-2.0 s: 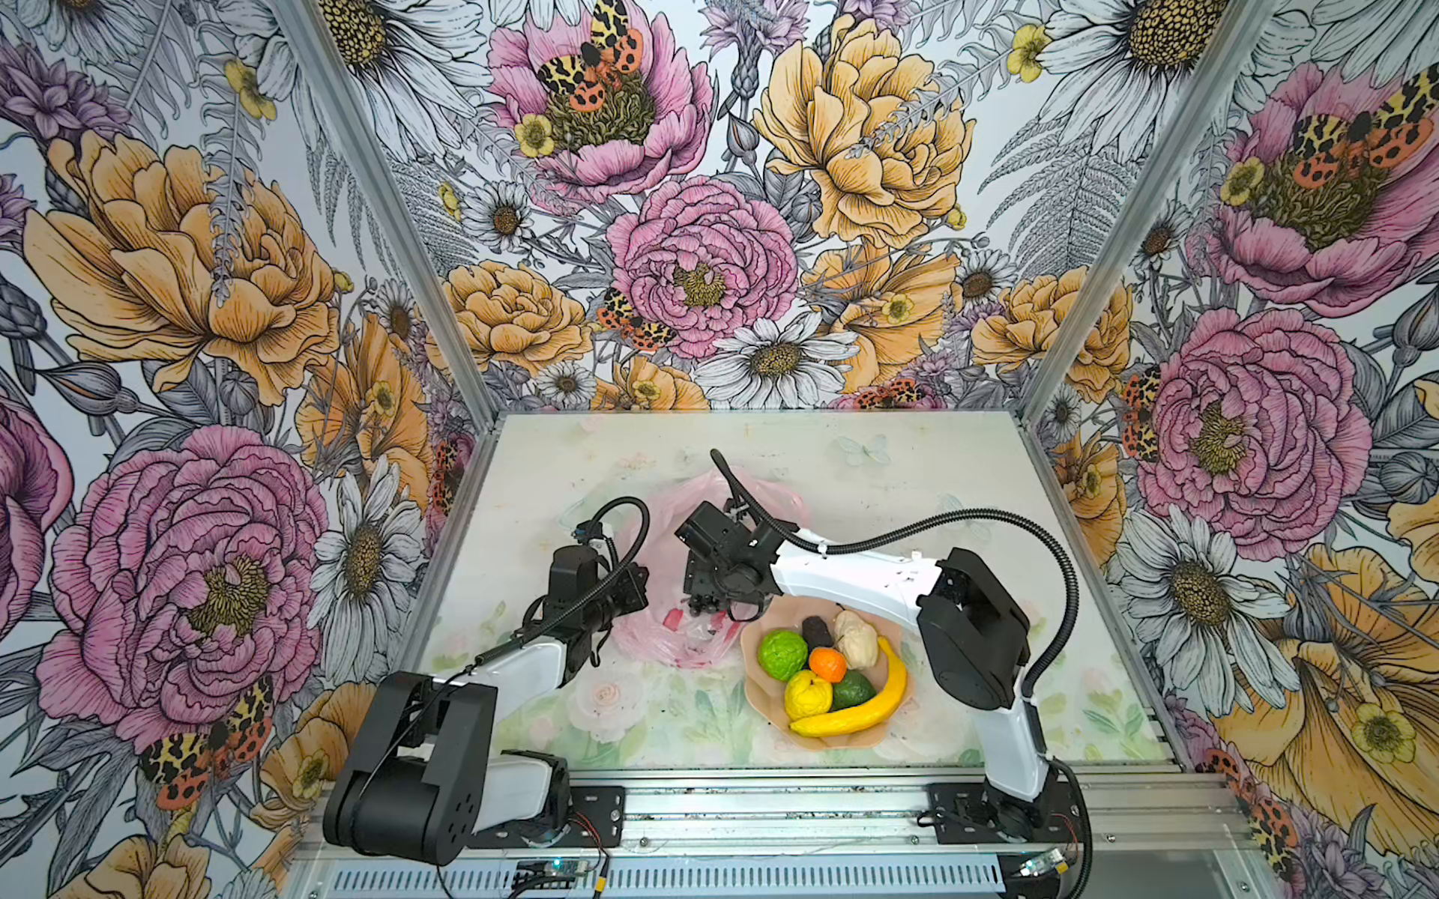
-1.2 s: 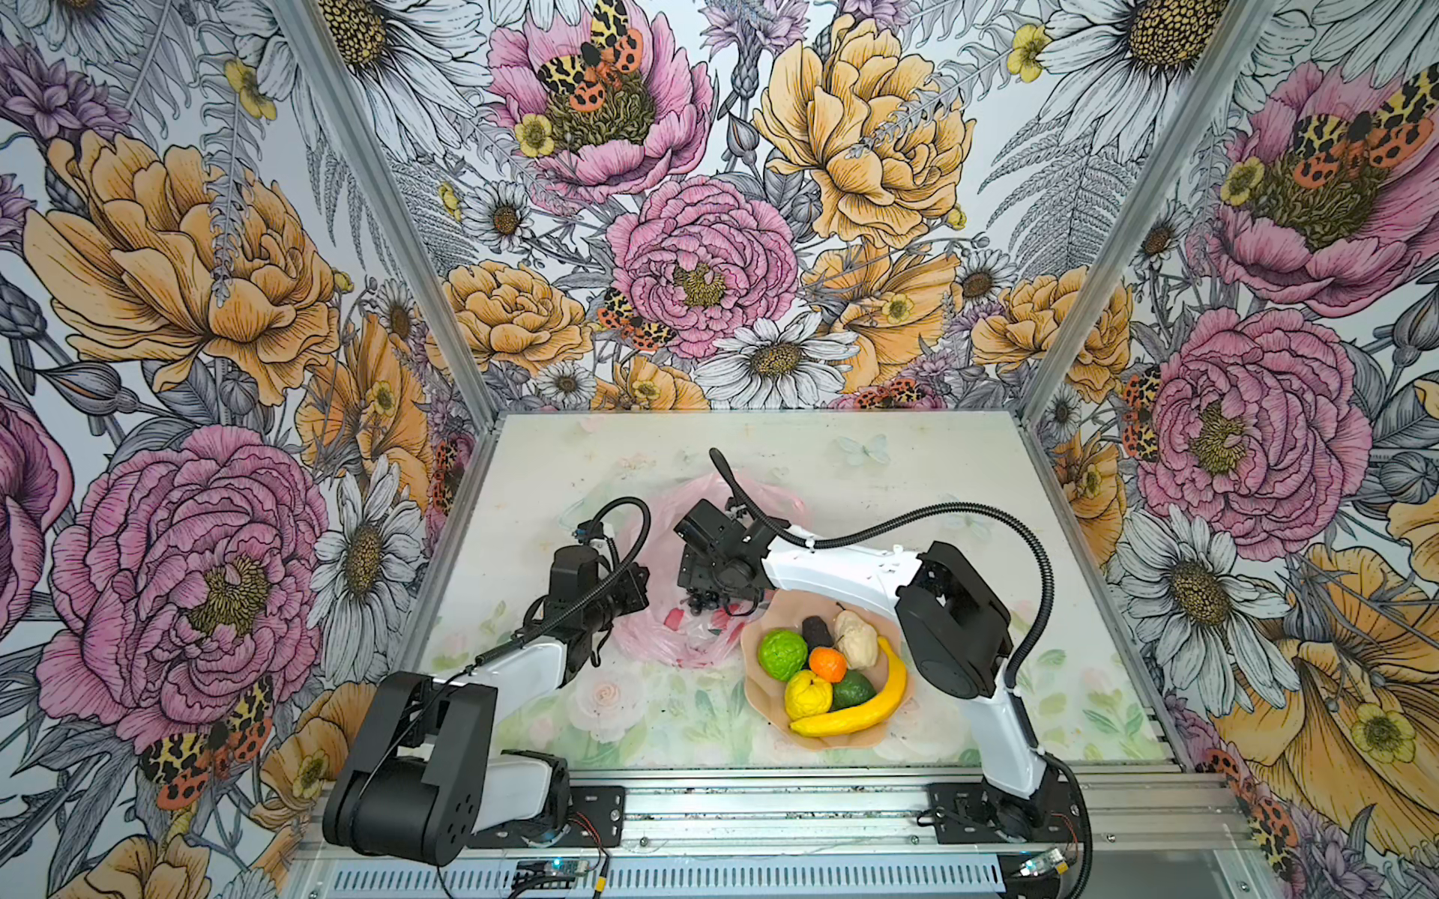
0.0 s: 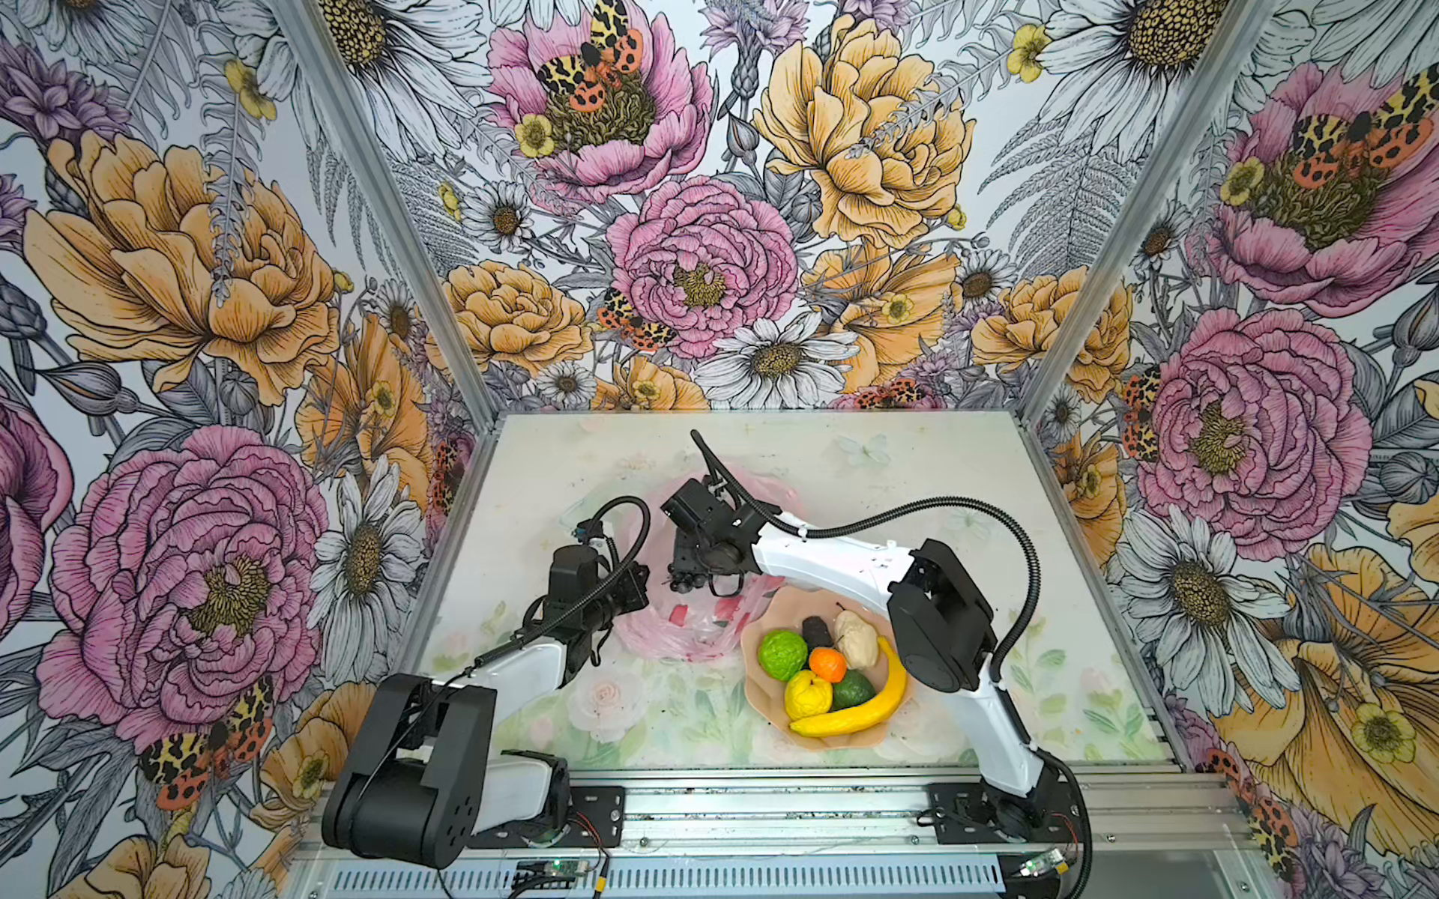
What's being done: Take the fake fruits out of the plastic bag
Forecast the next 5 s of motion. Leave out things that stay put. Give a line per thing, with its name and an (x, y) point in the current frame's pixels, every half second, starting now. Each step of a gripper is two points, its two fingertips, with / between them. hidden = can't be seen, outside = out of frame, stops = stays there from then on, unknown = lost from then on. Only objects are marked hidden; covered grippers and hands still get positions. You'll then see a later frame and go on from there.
bunch of dark grapes: (695, 575) (711, 584) (778, 611) (794, 636) (791, 639) (788, 638) (791, 643) (790, 642) stops
robot's left gripper: (647, 571)/(649, 570) (647, 571)/(648, 570) (646, 569)/(647, 569) (646, 569)/(647, 569) (645, 569)/(647, 568) (645, 568)/(646, 568) (645, 568)/(646, 568) (644, 568)/(646, 568) (644, 568)/(646, 568) (644, 568)/(646, 568) (642, 516)/(643, 516)
robot's right gripper: (682, 552)/(706, 555) (702, 555)/(727, 556) (769, 582)/(793, 588) (800, 609)/(825, 616) (779, 608)/(808, 615) (775, 610)/(810, 618) (791, 620)/(820, 627) (774, 619)/(812, 625) (758, 622)/(805, 626) (759, 607)/(813, 613) (825, 576)/(876, 589)

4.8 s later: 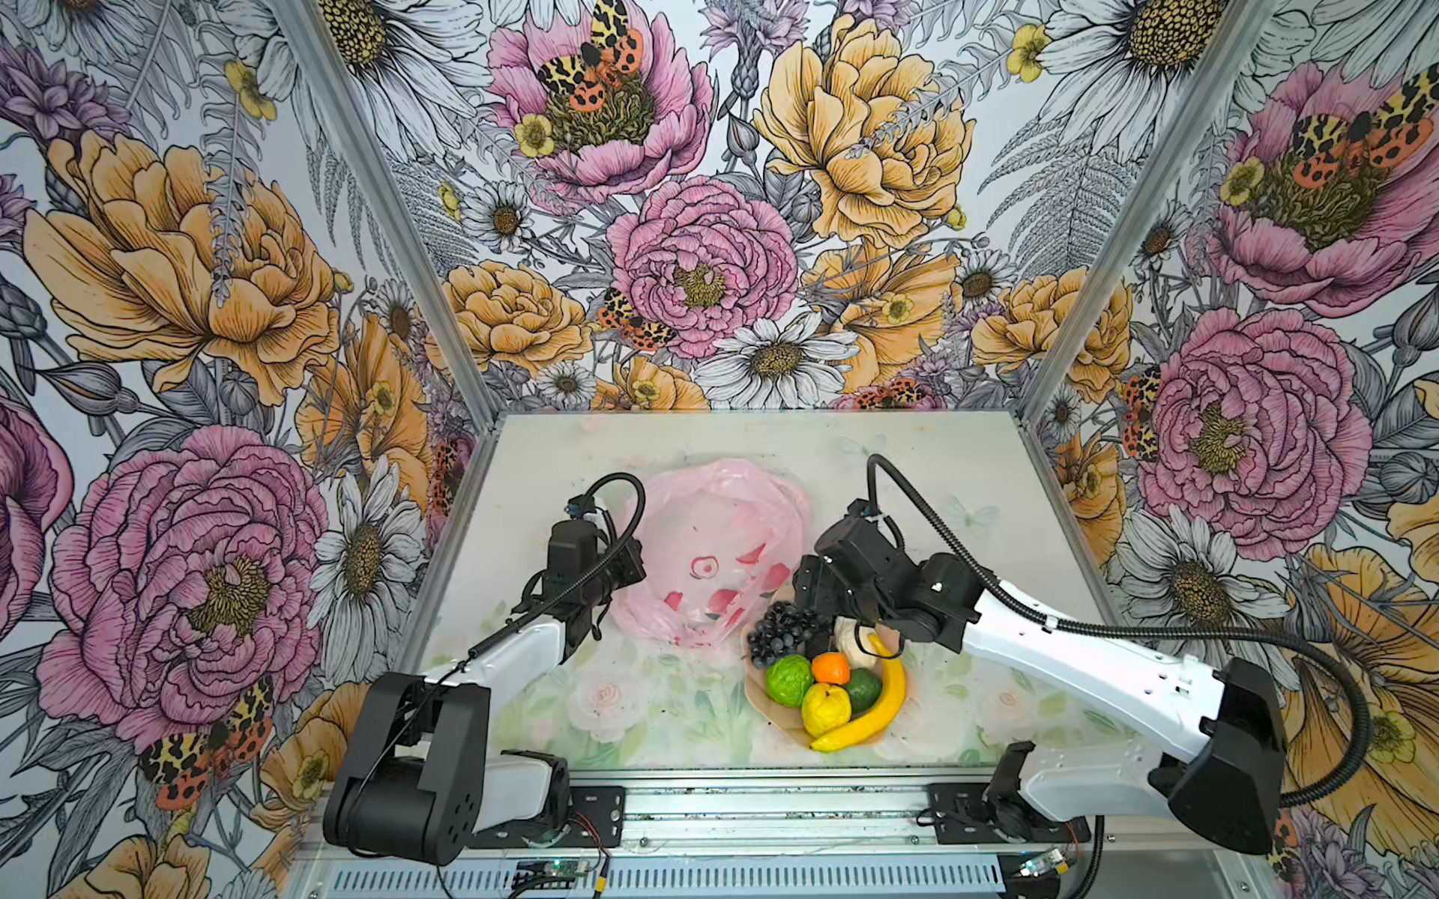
pink plastic bag: (706, 553) (728, 508) (751, 463) stops
bunch of dark grapes: (787, 632) (789, 629) (791, 627) (791, 627) (789, 626) (781, 621) (750, 602) (719, 589) stops
peach scalloped bowl: (823, 670) (823, 669) (823, 668) (823, 668) (820, 665) (812, 659) (780, 636) (747, 619) stops
yellow banana: (875, 710) (875, 709) (875, 708) (875, 708) (871, 708) (860, 703) (824, 681) (795, 657) (795, 646) stops
bumpy light green fruit: (789, 679) (789, 679) (789, 679) (789, 679) (787, 677) (779, 672) (748, 651) (720, 636) stops
round yellow fruit: (825, 710) (825, 710) (825, 710) (825, 710) (823, 708) (814, 701) (782, 677) (756, 656) stops
small orange: (830, 668) (830, 668) (830, 668) (830, 668) (828, 666) (821, 660) (787, 636) (757, 615) stops
dark green avocado: (861, 690) (861, 690) (861, 690) (861, 690) (859, 689) (850, 683) (816, 659) (786, 636) stops
cream-coloured pear: (857, 643) (856, 641) (854, 638) (854, 638) (853, 636) (846, 629) (814, 607) (780, 588) stops
dark brown oval fruit: (818, 641) (818, 641) (818, 641) (818, 641) (816, 639) (808, 634) (777, 613) (746, 596) stops
robot's left gripper: (639, 544)/(640, 544) (670, 459)/(672, 458) (674, 456)/(704, 446) (620, 468)/(670, 447) (611, 518)/(661, 496) (612, 544)/(662, 523) (619, 580)/(668, 561) (603, 597)/(653, 577) (578, 596)/(630, 570) (531, 558)/(585, 527) (501, 551)/(560, 526)
robot's right gripper: (796, 579)/(848, 589) (868, 589)/(916, 608) (893, 612)/(944, 644) (908, 650)/(959, 687) (868, 684)/(913, 724) (842, 664)/(877, 708) (804, 638)/(838, 681) (766, 606)/(801, 643) (785, 604)/(826, 636) (858, 521)/(905, 544) (947, 496)/(1012, 508)

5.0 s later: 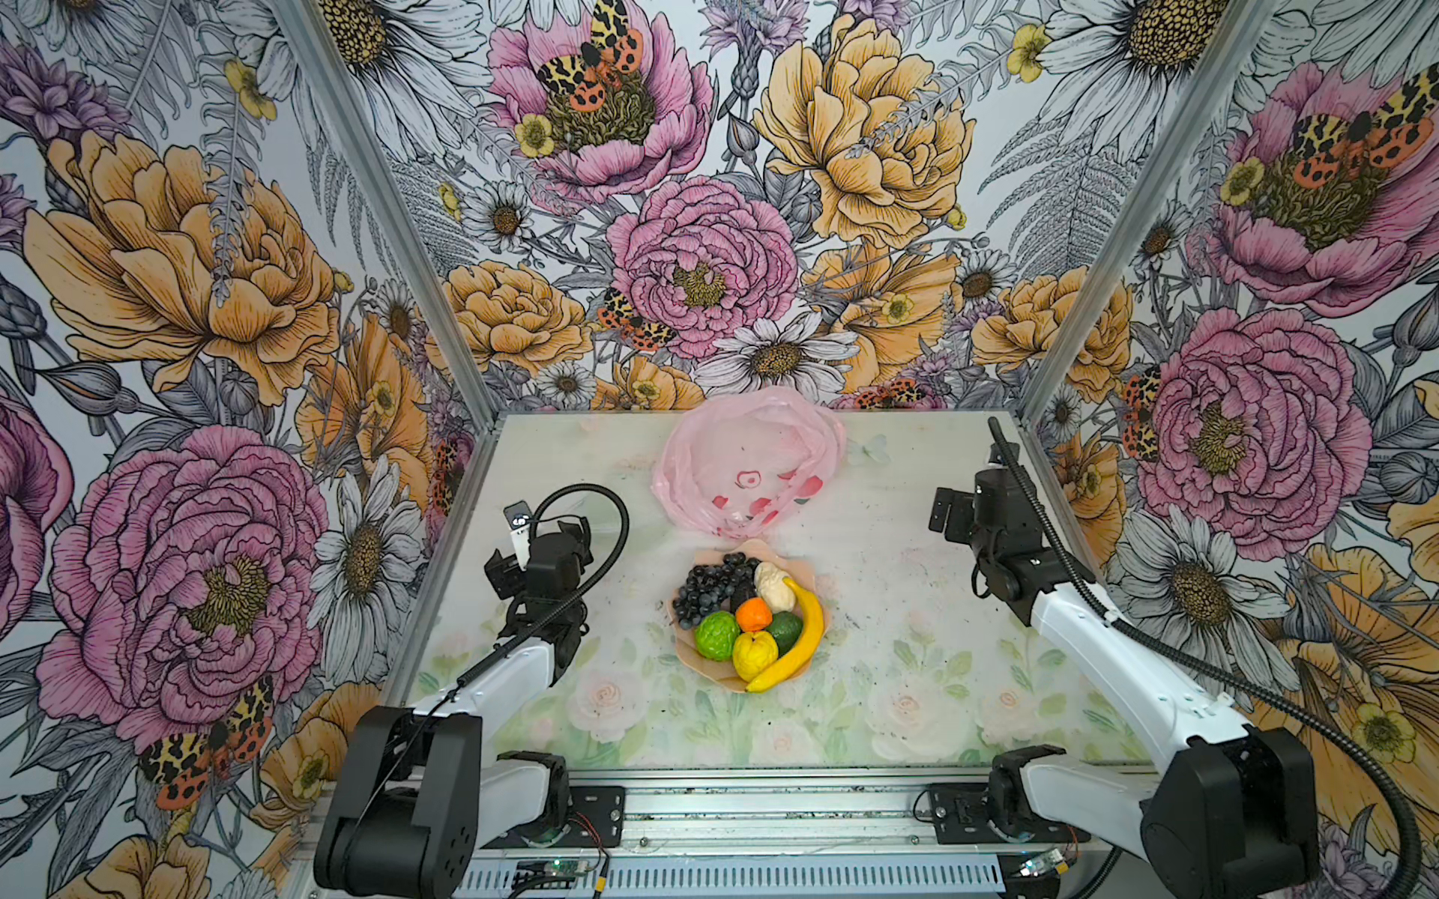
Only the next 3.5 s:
robot's left gripper: (501, 551)/(560, 526) (523, 533)/(580, 518) stops
robot's right gripper: (948, 496)/(1012, 508) (959, 525)/(1021, 535) (935, 519)/(992, 522) stops

